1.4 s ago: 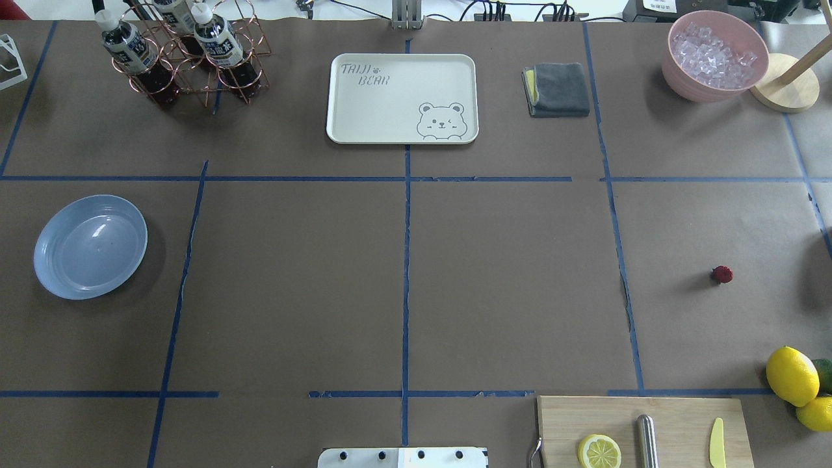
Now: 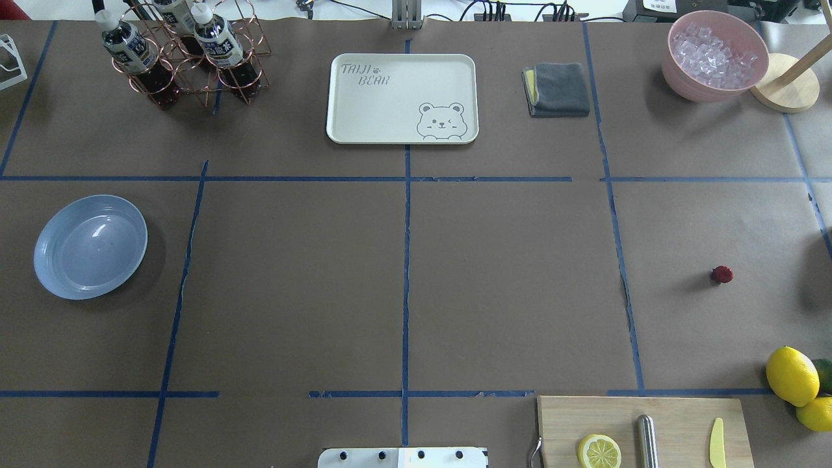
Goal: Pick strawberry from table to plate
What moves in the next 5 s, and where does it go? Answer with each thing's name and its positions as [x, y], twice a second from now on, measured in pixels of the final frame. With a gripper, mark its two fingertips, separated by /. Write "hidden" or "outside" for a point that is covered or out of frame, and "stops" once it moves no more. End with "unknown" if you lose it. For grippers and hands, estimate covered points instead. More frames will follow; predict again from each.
light blue plate: [91, 247] [91, 247] [91, 247] [111, 246] [139, 244] [199, 216] [326, 218] [387, 250] [401, 264] [404, 270] [407, 276]
robot's left gripper: outside outside/[10, 164] [31, 204]/[65, 218] [64, 231]/[84, 237] [89, 235]/[91, 236] [145, 185]/[148, 186] [280, 200]/[283, 200] [347, 247]/[349, 247] [356, 259]/[361, 259] [341, 252]/[364, 253] [197, 155]/[241, 173]

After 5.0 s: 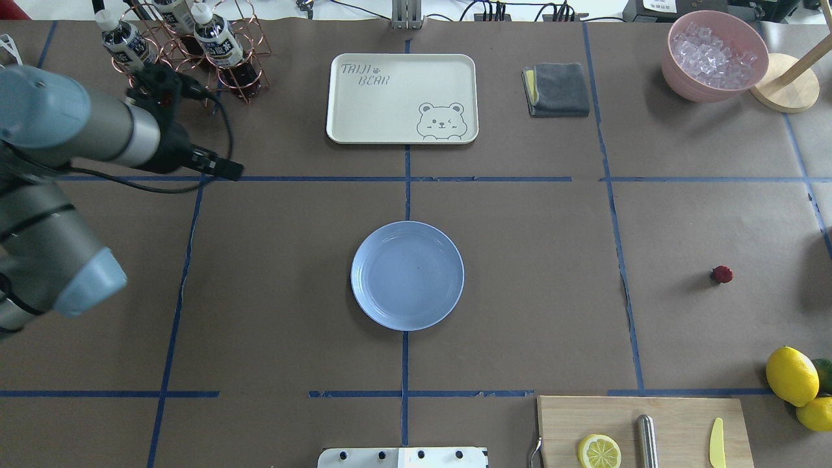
small red strawberry: [722, 274] [722, 274] [722, 274] hidden hidden hidden hidden [619, 246] [468, 248] hidden hidden
robot's left gripper: [197, 155]/[241, 173] outside outside outside outside outside outside outside outside stops
robot's right gripper: outside [803, 156]/outside [730, 191]/[776, 179] [708, 244]/[752, 232] [703, 265]/[745, 252] [705, 270]/[732, 261] [696, 268]/[709, 263] [606, 236]/[620, 232] [462, 241]/[477, 239] [401, 261]/[416, 260] [400, 269]/[415, 268]

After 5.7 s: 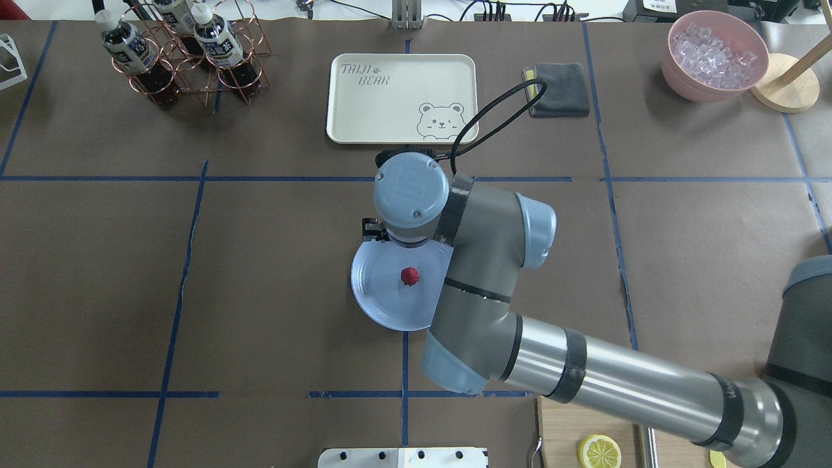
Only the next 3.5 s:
robot's right gripper: [387, 237]/[437, 234] [522, 152]/[571, 144] [726, 129]/[769, 110] outside outside outside outside outside

